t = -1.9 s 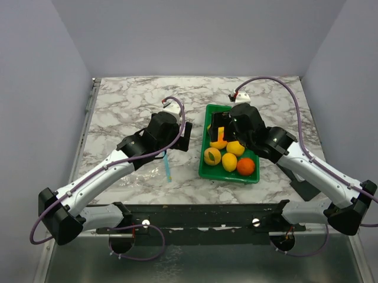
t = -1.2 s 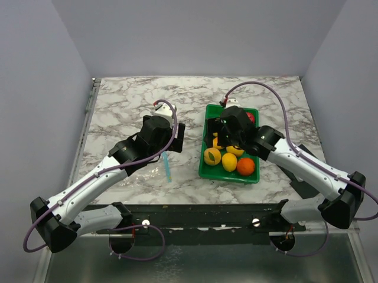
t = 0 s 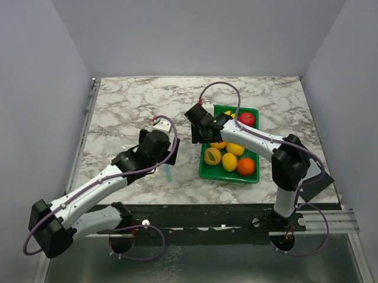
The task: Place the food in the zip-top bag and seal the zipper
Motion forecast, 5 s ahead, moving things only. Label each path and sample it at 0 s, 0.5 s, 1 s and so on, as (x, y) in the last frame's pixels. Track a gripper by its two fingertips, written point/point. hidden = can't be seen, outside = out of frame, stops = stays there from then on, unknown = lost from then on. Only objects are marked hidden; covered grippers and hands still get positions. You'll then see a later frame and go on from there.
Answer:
green plastic tray: (230, 144) (230, 144) (230, 144) (233, 143) (240, 141) stops
round yellow citrus fruit: (236, 148) (236, 148) (236, 148) (238, 147) (243, 144) (245, 144) (246, 144) (246, 144) hidden hidden hidden
yellow peach with green leaf: (213, 156) (213, 156) (213, 156) (216, 157) (224, 157) (227, 158) stops
oval yellow lemon: (229, 162) (229, 162) (229, 162) (233, 161) (242, 160) (244, 160) stops
orange: (246, 167) (246, 167) (246, 167) (249, 165) (259, 160) (261, 160) stops
orange-yellow mango: (220, 140) (220, 140) (220, 140) (223, 140) (229, 140) (230, 140) (230, 140) (230, 140) hidden hidden hidden
robot's left gripper: (152, 146)/(174, 152) (151, 142)/(173, 148) (151, 142)/(173, 148) (152, 143)/(174, 148) (152, 143)/(174, 149) (151, 144)/(173, 148) (147, 141)/(169, 145) (139, 139)/(162, 141) stops
robot's right gripper: (197, 140)/(208, 140) (200, 139)/(209, 139) (202, 140)/(210, 140) (205, 139)/(206, 139) (212, 142)/(213, 142) (213, 144)/(217, 143) (200, 134)/(214, 132) (183, 143)/(195, 142) (171, 149)/(181, 149) (165, 155)/(173, 155) (160, 158)/(166, 158)

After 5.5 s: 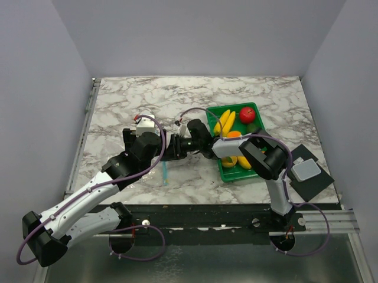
clear zip-top bag with blue zipper: (135, 160) (134, 160) (137, 160) (138, 163) (140, 166) (141, 168) (141, 168) (143, 167) (145, 164) (146, 161) (148, 160)
robot's left gripper: (137, 139)/(160, 140) (137, 139)/(161, 140) (143, 141)/(166, 142) (148, 146)/(170, 148) (149, 150)/(168, 152) (154, 153)/(164, 154) (160, 154)/(160, 154) (161, 153)/(161, 153) (164, 149)/(164, 149) (167, 146)/(167, 146) (169, 146)/(169, 146)
robot's right gripper: (161, 160)/(163, 161) (161, 162)/(161, 162) (164, 161)/(164, 161) (165, 164)/(165, 164) (166, 167)/(166, 167) (166, 168)/(166, 168) (166, 167)/(166, 167) (168, 166)/(170, 165) (177, 161)/(183, 158) (178, 161)/(186, 158) (178, 157)/(182, 156)

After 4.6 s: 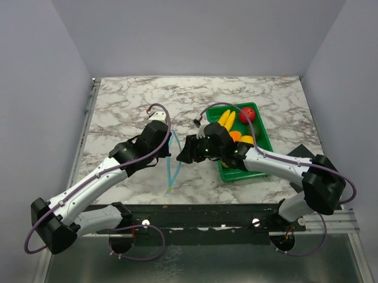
clear zip-top bag with blue zipper: (146, 160) (148, 159) (152, 157) (155, 152) (155, 145) (156, 141) (156, 141) (156, 140) stops
robot's left gripper: (168, 146)/(168, 146) (169, 146)/(169, 146) (169, 143)/(171, 143) (164, 133)/(178, 134) (164, 138)/(180, 139) (159, 136)/(173, 137) (159, 138)/(168, 138) (164, 136)/(164, 136) (155, 126)/(155, 126) (147, 127)/(147, 127) (148, 128)/(148, 129)
robot's right gripper: (177, 159)/(184, 157) (180, 158)/(182, 157) (183, 151)/(183, 151) (185, 144)/(185, 144) (183, 129)/(183, 129) (182, 129)/(182, 129) (183, 129)/(183, 129) (183, 129)/(183, 129) (186, 134)/(186, 134) (194, 138)/(194, 138) (190, 141)/(191, 141)

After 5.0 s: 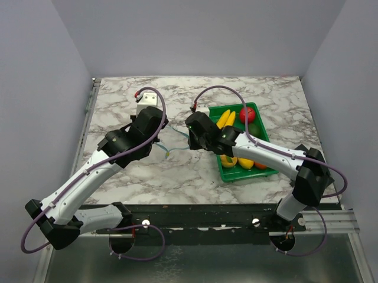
round yellow citrus fruit: hidden hidden hidden hidden hidden (246, 144) (246, 144) (247, 141) (234, 133) (204, 136) (185, 146)
robot's left gripper: (148, 129)/(148, 129) (155, 135)/(155, 135) (161, 134)/(161, 134) (165, 132)/(165, 132) stops
robot's right gripper: (190, 141)/(191, 141) (182, 139)/(190, 137) (198, 135)/(212, 134) (227, 142)/(247, 143) (239, 138)/(260, 142) (240, 139)/(260, 144) (242, 142)/(257, 146) (243, 138)/(255, 141) (229, 132)/(241, 135) (200, 137)/(211, 137) (181, 146)/(192, 145)

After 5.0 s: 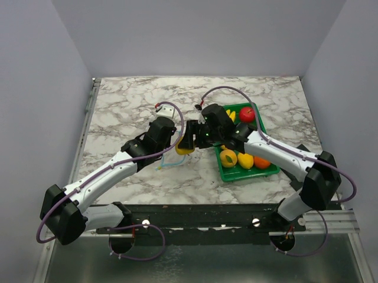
round yellow citrus fruit: (185, 146) (177, 146) (175, 146) hidden (145, 136) stops
yellow peach with green leaf: (228, 159) (228, 159) (228, 159) (228, 159) (228, 159) (228, 159) (228, 159) (228, 159) (229, 159) (229, 158) (226, 147)
robot's right gripper: (181, 146)/(192, 145) (173, 147)/(184, 146) (168, 146)/(183, 146) (167, 147)/(183, 146) (181, 144)/(197, 143) (204, 147)/(222, 146) (219, 153)/(239, 151) (222, 154)/(242, 154) (222, 155)/(240, 155) (224, 157)/(237, 157) (223, 145)/(236, 146)

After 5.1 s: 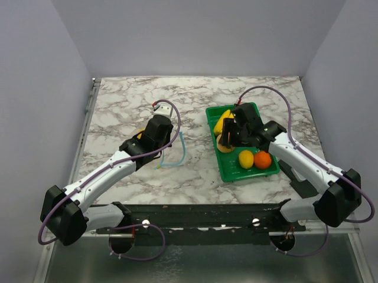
yellow peach with green leaf: (225, 143) (209, 141) (187, 146) (178, 148) (172, 151) (171, 153) hidden hidden hidden hidden hidden
robot's right gripper: (222, 142)/(235, 143) (206, 141)/(218, 141) (185, 146)/(196, 145) (172, 149)/(184, 148) (168, 151)/(180, 150) (165, 149)/(180, 149) (170, 148)/(185, 148) (193, 146)/(210, 144) (221, 156)/(240, 154) (235, 156)/(254, 156) (236, 159)/(255, 158)

